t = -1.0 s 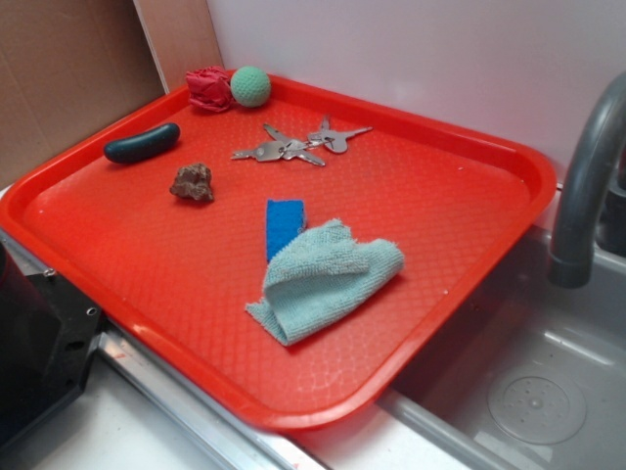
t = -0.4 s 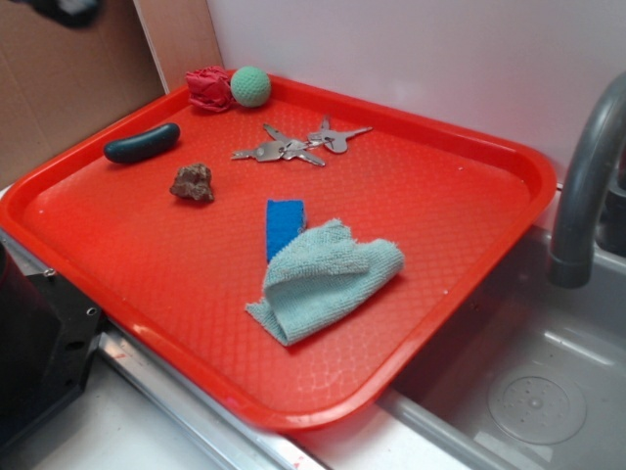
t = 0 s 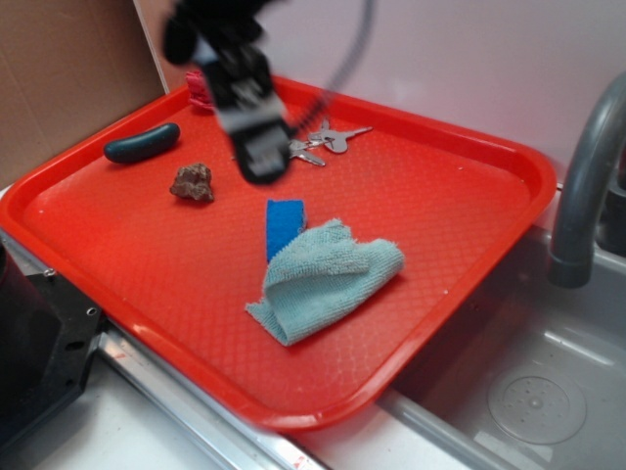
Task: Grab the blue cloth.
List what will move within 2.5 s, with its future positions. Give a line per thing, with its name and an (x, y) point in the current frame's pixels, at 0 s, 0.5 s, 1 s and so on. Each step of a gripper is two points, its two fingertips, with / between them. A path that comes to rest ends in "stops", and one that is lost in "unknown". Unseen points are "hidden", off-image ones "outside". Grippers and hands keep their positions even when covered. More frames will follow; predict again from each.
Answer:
light blue cloth: (325, 280) (324, 280) (324, 280) (309, 263) (236, 178) (119, 14)
blue sponge: (288, 240) (290, 238) (293, 237) (288, 234) (253, 224) (221, 263)
robot's right gripper: (242, 127)/(266, 176) (348, 199)/(348, 263) (351, 251)/(345, 309) (357, 278)/(353, 312) (269, 182)/(270, 197) outside

